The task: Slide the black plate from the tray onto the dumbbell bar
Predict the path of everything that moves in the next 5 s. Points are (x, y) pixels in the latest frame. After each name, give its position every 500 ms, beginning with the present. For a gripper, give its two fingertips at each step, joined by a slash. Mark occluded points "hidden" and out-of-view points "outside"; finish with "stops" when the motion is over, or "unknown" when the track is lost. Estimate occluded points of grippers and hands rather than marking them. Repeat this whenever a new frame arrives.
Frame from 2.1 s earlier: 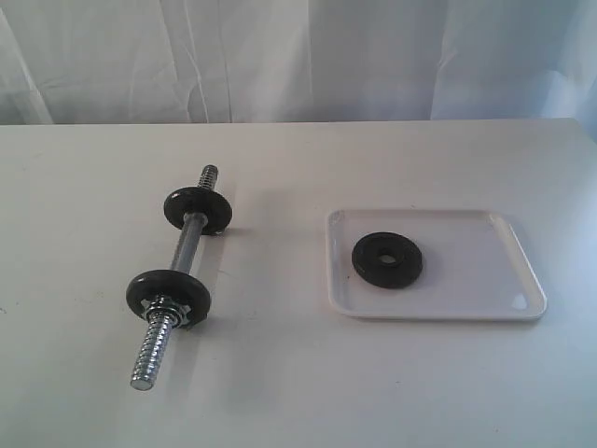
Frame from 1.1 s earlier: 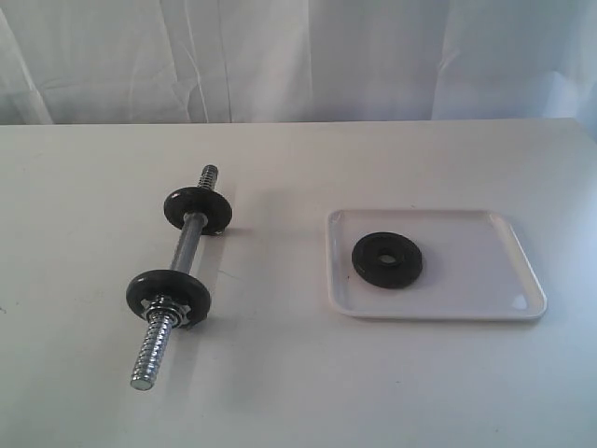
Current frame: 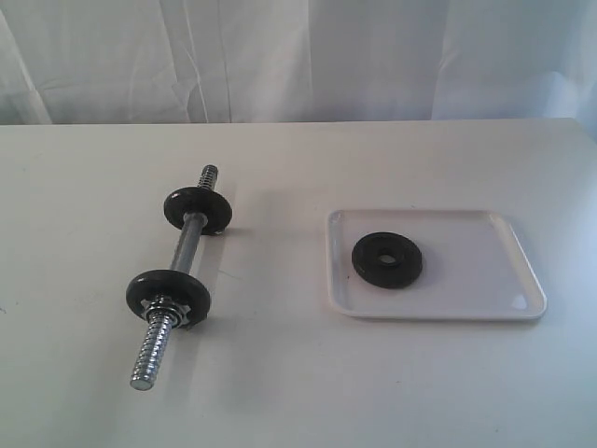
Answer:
robot's left gripper: outside outside outside outside (144, 181)/(147, 181) (159, 218)/(188, 213) (178, 231)/(222, 227) (182, 237)/(221, 234) (182, 242)/(221, 239) (186, 243)/(216, 240) (188, 248)/(213, 245)

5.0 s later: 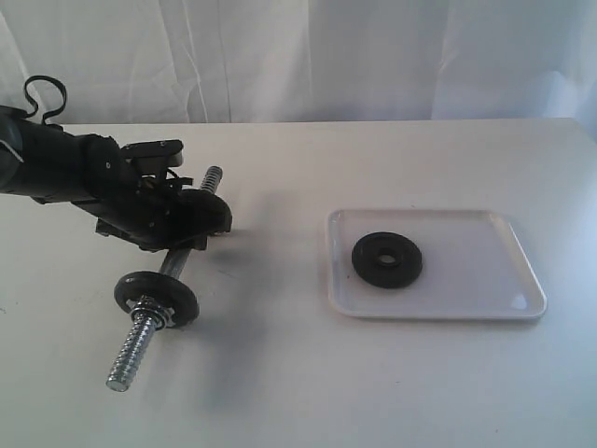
dumbbell with chrome bar: (171, 271) (165, 294) (172, 323) (161, 330) (163, 336) (165, 339) (166, 339) (166, 340) stops
robot's left gripper: (188, 248)/(213, 244) (184, 264)/(210, 261) (191, 285)/(218, 283) (186, 292)/(210, 301) (198, 307)/(217, 321) (197, 309)/(216, 324) (197, 310)/(216, 324) (198, 310)/(217, 324) (202, 309)/(221, 323) stops
robot's right gripper: outside outside outside outside outside outside outside outside outside (425, 170)/(425, 170) (389, 207)/(405, 204)

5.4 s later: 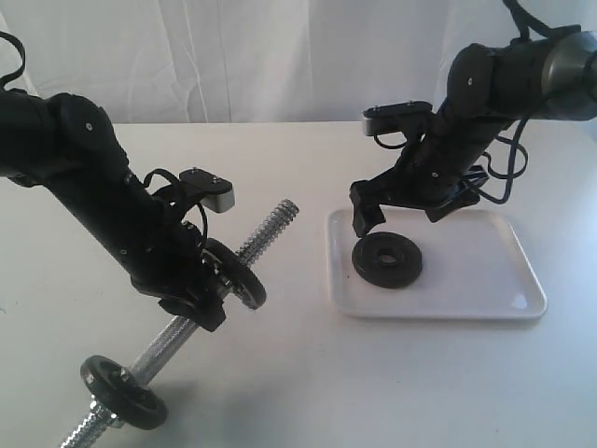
dumbbell with chrome bar: (171, 340) (171, 340) (171, 340) (171, 340) (171, 340) (171, 340) (174, 343) (178, 347) (182, 351) (185, 354) (186, 355)
black weight plate: (387, 259) (387, 259) (387, 259) (387, 259) (390, 261) (409, 269) (402, 251) (396, 233) (377, 218) (363, 217) (351, 214)
robot's left gripper: (203, 309)/(223, 322) (204, 308)/(223, 321) (204, 309)/(223, 322) (204, 309)/(223, 322) (204, 309)/(224, 322) (204, 309)/(223, 322) (204, 310)/(224, 323) (211, 318)/(228, 333) (219, 327)/(232, 344) (223, 331)/(234, 349) (223, 331)/(234, 349)
robot's right gripper: (360, 233)/(430, 220) (347, 258)/(415, 242) (356, 271)/(424, 252) (354, 275)/(422, 256) (363, 282)/(427, 266) (374, 279)/(440, 260) (353, 245)/(422, 233) (361, 210)/(424, 219) (336, 209)/(392, 223) (327, 206)/(381, 226) (314, 193)/(364, 226)

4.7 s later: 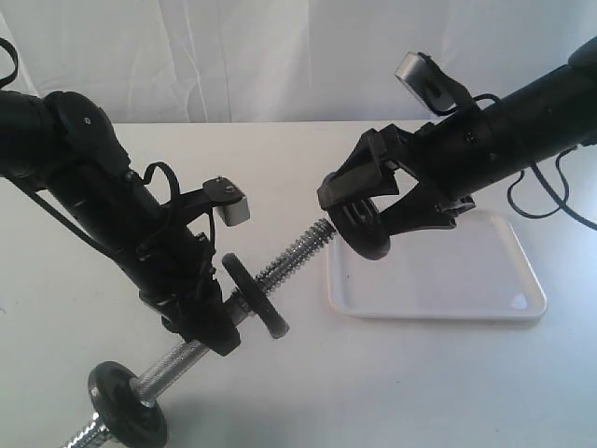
black weight plate: (357, 217) (346, 214) (341, 217) (339, 222) (338, 224) (338, 225) (340, 227) (341, 229) (333, 232) (323, 232) (320, 227)
robot's right gripper: (319, 199)/(371, 226) (309, 190)/(358, 226) (308, 192)/(356, 229) (304, 199)/(347, 244) (302, 196)/(345, 242) (303, 198)/(346, 243) (304, 201)/(347, 246) (304, 202)/(349, 249) (303, 199)/(348, 246) (287, 213)/(335, 256) (283, 206)/(329, 244)

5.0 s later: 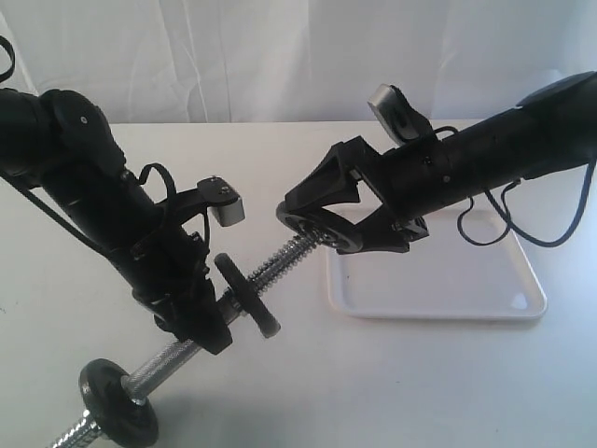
dumbbell with chrome bar: (177, 355) (175, 352) (176, 350) (179, 349) (184, 352) (186, 350) stops
black weight plate: (320, 227) (315, 220) (313, 213) (309, 204) (303, 186) (332, 184) (334, 196) (326, 202) (317, 210) (312, 217) (295, 233)
robot's left gripper: (216, 330)/(228, 349) (215, 327)/(227, 345) (215, 326)/(227, 343) (216, 326)/(229, 343) (220, 328)/(233, 345) (221, 321)/(236, 336) stops
robot's right gripper: (283, 206)/(329, 244) (280, 197)/(323, 235) (278, 191)/(321, 229) (275, 174)/(315, 215) (269, 165)/(308, 209) (302, 154)/(337, 201) (308, 170)/(344, 216) (295, 178)/(332, 224) (291, 184)/(328, 232) (280, 191)/(319, 238) (261, 209)/(304, 253)

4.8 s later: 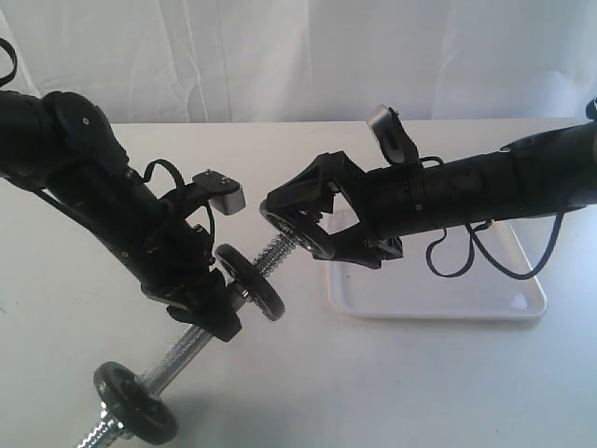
dumbbell with chrome bar: (188, 346) (190, 345) (192, 343) (192, 343) (194, 341) (193, 345) (192, 352) (198, 375) (204, 398) (204, 411) (198, 409)
black weight plate: (298, 230) (290, 237) (274, 248) (270, 254) (265, 263) (263, 269) (268, 283) (285, 325) (302, 368) (310, 392) (305, 390)
robot's left gripper: (221, 318)/(238, 333) (223, 318)/(240, 332) (225, 314)/(241, 328) (225, 314)/(242, 328) (227, 312)/(243, 326) (225, 314)/(242, 328) (225, 319)/(240, 335) (243, 349)/(255, 371) (247, 372)/(258, 395) (251, 407)/(258, 436) (238, 402)/(242, 432)
robot's right gripper: (266, 204)/(308, 248) (257, 212)/(301, 255) (239, 225)/(285, 267) (235, 229)/(281, 271) (272, 187)/(310, 244) (347, 153)/(370, 212) (382, 143)/(382, 143) (387, 97)/(387, 97) stops

